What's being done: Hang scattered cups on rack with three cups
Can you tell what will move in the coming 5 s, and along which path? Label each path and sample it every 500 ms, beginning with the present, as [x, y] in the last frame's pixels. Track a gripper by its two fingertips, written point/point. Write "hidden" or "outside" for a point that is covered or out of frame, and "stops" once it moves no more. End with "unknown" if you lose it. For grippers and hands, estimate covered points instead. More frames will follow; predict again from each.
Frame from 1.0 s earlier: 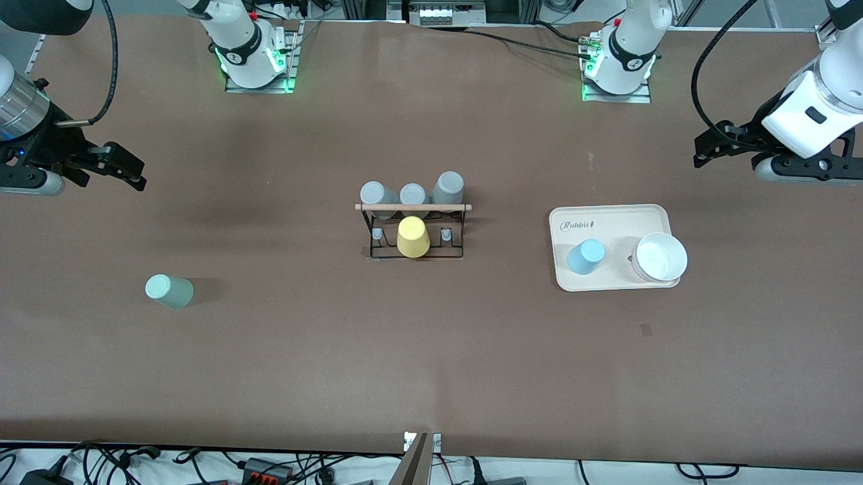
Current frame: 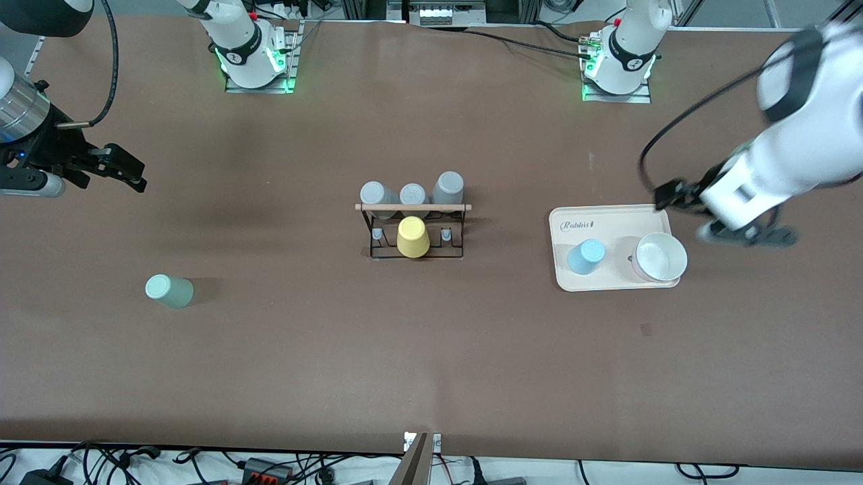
mint green cup: [170, 290] [170, 290] [170, 290] [170, 290] [170, 290] [171, 290] [174, 290] [169, 294] [173, 278] [193, 261] [223, 249]
light blue cup: [585, 256] [585, 256] [585, 256] [585, 256] [585, 256] [583, 255] [578, 253] [554, 259] [504, 263] [464, 254] [454, 241]
robot's left gripper: [658, 205]/[706, 209] [605, 257]/[645, 262] [580, 260]/[617, 266] [575, 257]/[609, 263] [577, 256]/[608, 260] [577, 251]/[604, 255] [568, 250]/[593, 254] [558, 257]/[586, 259] [503, 264]/[528, 257] [452, 252]/[478, 246] [449, 237]/[476, 232]
robot's right gripper: [88, 184]/[140, 188] [105, 195]/[157, 198] [131, 245]/[176, 249] [130, 281]/[172, 283] [132, 293]/[171, 292] [138, 293]/[176, 291] [151, 287]/[179, 285] [145, 292]/[172, 289] [144, 274]/[172, 269] [174, 258]/[203, 255] [194, 242]/[224, 243]

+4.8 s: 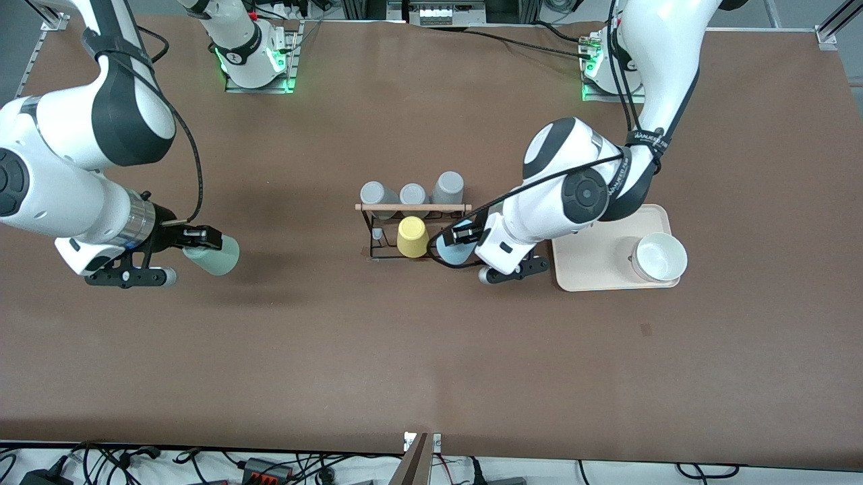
mint green cup: [212, 252] [245, 244] [278, 239] [313, 237] [349, 238] [372, 240] [379, 243] stops
robot's left gripper: [448, 241]/[474, 236] [446, 232]/[472, 228] [441, 230]/[467, 227] [447, 245]/[485, 239] [540, 262]/[579, 247] [639, 223]/[683, 209] [647, 204]/[692, 193] [658, 178]/[703, 167] [660, 162]/[712, 157] [654, 162]/[708, 161] [655, 164]/[706, 162]
robot's right gripper: [187, 245]/[217, 246] [220, 233]/[250, 238] [251, 224]/[281, 230] [293, 225]/[322, 231] [333, 225]/[362, 232] [353, 224]/[381, 230] [362, 231]/[389, 237] [362, 232]/[390, 238] [331, 247]/[372, 253] [202, 262]/[246, 274] [118, 238]/[167, 244]

